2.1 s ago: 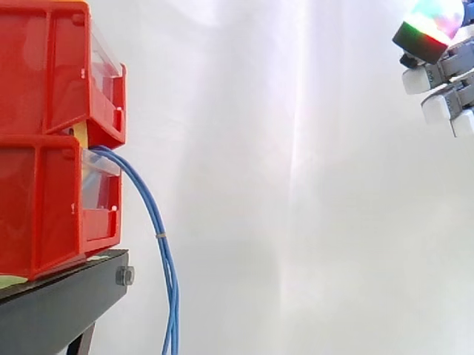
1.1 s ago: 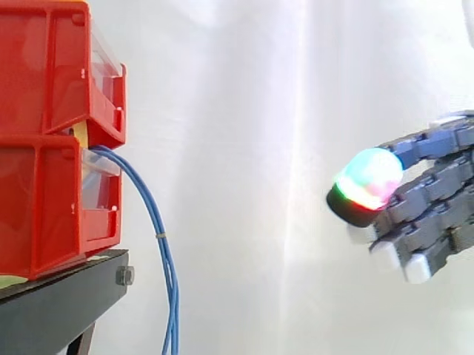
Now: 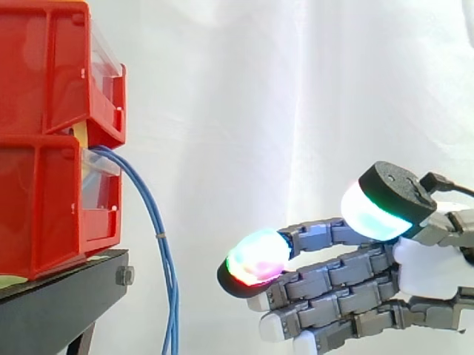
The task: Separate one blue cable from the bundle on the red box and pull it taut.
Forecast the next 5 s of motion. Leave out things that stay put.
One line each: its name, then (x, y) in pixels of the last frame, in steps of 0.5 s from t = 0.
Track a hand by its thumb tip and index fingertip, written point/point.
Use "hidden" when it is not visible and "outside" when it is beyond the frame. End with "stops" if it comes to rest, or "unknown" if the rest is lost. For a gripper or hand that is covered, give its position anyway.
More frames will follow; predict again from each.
blue cable: (163, 234) (163, 234) (163, 234) (165, 234) (171, 230) (181, 226) (195, 220) (212, 207) (225, 198) (231, 191) (246, 188)
blue cable with yellow tape: (161, 235) (161, 235) (161, 235) (162, 234) (169, 231) (179, 227) (193, 221) (210, 208) (223, 199) (228, 192) (243, 190)
blue cable: (159, 237) (159, 237) (159, 237) (161, 237) (167, 233) (178, 229) (192, 223) (209, 210) (220, 198) (225, 190) (238, 190)
five-fingered robot hand: (348, 201)/(231, 272) (301, 246)/(219, 290) (227, 287)/(141, 334) (217, 282)/(129, 337) (196, 247)/(122, 309) (192, 234)/(133, 292) (205, 229)/(153, 284) (213, 189)/(165, 245) (217, 164)/(173, 219) (205, 139)/(170, 197) (208, 159)/(184, 190)

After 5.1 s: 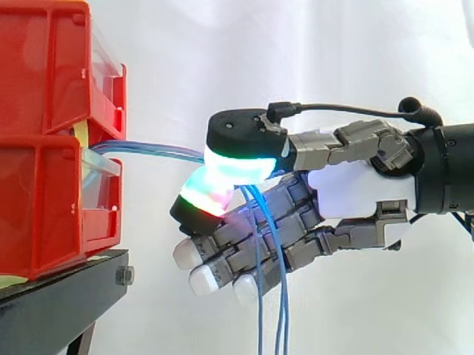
blue cable: (250, 188) (254, 183) (258, 178) (262, 174) (263, 173) (264, 171) (264, 170) (256, 172) (247, 175) (242, 177) (242, 180)
blue cable with yellow tape: (247, 190) (251, 185) (255, 180) (259, 175) (259, 174) (259, 173) (258, 172) (249, 175) (240, 179) (234, 184) (234, 187)
blue cable: (241, 190) (247, 185) (252, 179) (258, 174) (257, 174) (257, 174) (257, 174) (247, 176) (236, 179) (228, 184) (219, 188)
five-fingered robot hand: (210, 165)/(188, 189) (213, 155)/(194, 180) (216, 145)/(199, 172) (219, 135)/(204, 163) (216, 131)/(205, 163) (212, 128)/(206, 163) (209, 125)/(207, 163) (197, 128)/(194, 165) (184, 131)/(181, 167) (178, 139)/(174, 170) (181, 147)/(174, 172)

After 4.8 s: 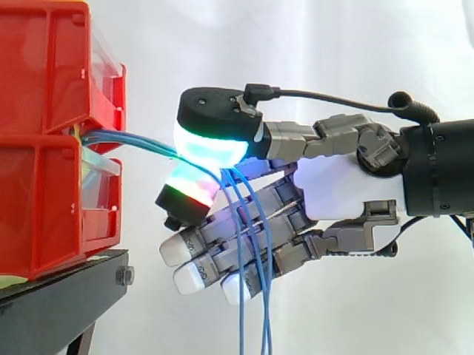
blue cable: (242, 180) (241, 180) (247, 179) (254, 180) (245, 180) (241, 182) (244, 180) (242, 180) (237, 182) (234, 184) (231, 186)
blue cable with yellow tape: (234, 187) (234, 186) (235, 185) (232, 185) (234, 186) (233, 185) (235, 183) (236, 183) (224, 190) (204, 199) (184, 209)
blue cable: (224, 189) (212, 186) (194, 195) (125, 231) (140, 231) (138, 230) (146, 229) (143, 231) stops
five-fingered robot hand: (181, 149)/(175, 173) (181, 145)/(173, 171) (178, 138)/(172, 168) (177, 135)/(172, 166) (177, 135)/(172, 166) (178, 128)/(172, 165) (177, 127)/(172, 164) (177, 130)/(171, 165) (178, 135)/(170, 167) (180, 140)/(169, 168) (182, 145)/(169, 170)

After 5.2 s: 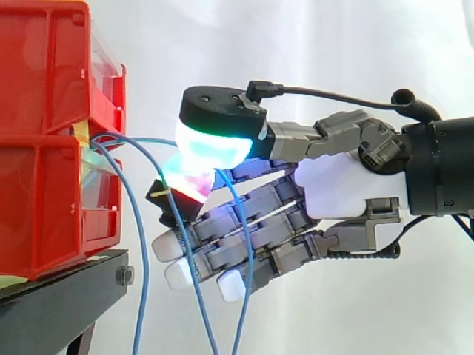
blue cable: (230, 187) (233, 185) (234, 185) (236, 186) (236, 186) (231, 190) (230, 192) (235, 191) (243, 193) (235, 196) (222, 200)
blue cable with yellow tape: (176, 212) (167, 217) (164, 217) (165, 217) (164, 218) (165, 218) (164, 218) (165, 218) (164, 218) (162, 221) (161, 223)
five-fingered robot hand: (182, 146)/(168, 170) (180, 137)/(168, 167) (178, 128)/(168, 166) (177, 133)/(168, 168) (178, 136)/(169, 169) (179, 140)/(170, 170) (180, 143)/(170, 171) (179, 142)/(170, 172) (179, 140)/(170, 170) (179, 138)/(169, 176) (179, 136)/(168, 184)

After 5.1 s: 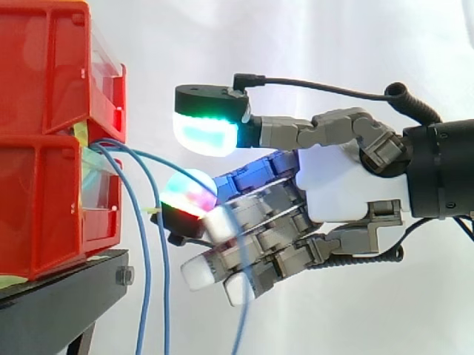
blue cable: (219, 200) (272, 178) (271, 181) (280, 169) (290, 157) (293, 156) (290, 158) stops
blue cable: (143, 236) (142, 236) (143, 236) (151, 234) (158, 232) stops
five-fingered robot hand: (179, 136)/(167, 186) (180, 133)/(166, 187) (185, 135)/(174, 194) (193, 124)/(182, 180) (196, 116)/(187, 168) (194, 121)/(187, 165) (197, 131)/(189, 164) (196, 131)/(187, 164) (194, 128)/(186, 164) (193, 123)/(188, 163) (193, 123)/(189, 162)

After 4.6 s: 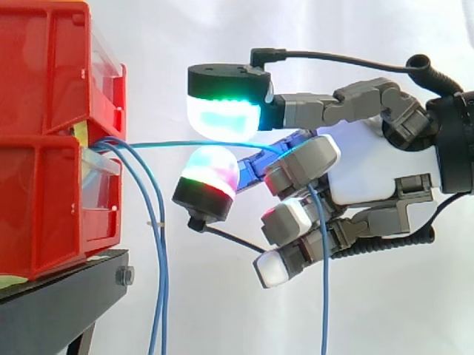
blue cable: (288, 158) (288, 157) (288, 156) (289, 155) (289, 155) (292, 156) (286, 159) (267, 163) (261, 164) (282, 142) (301, 122)
blue cable with yellow tape: (162, 224) (162, 224) (163, 224) (164, 224) (164, 224) (167, 224) (166, 223) (166, 222) (167, 221) (171, 220) (176, 220)
blue cable: (156, 233) (156, 233) (157, 233) (158, 233) (159, 233) (163, 231) (161, 231) (162, 231) (162, 231) (166, 230) (170, 229)
five-fingered robot hand: (193, 121)/(189, 162) (193, 123)/(189, 162) (193, 126)/(189, 162) (193, 130)/(188, 162) (193, 133)/(187, 164) (194, 136)/(189, 165) (193, 131)/(187, 160) (194, 128)/(186, 157) (197, 126)/(185, 155) (224, 110)/(213, 138) (249, 95)/(239, 123)

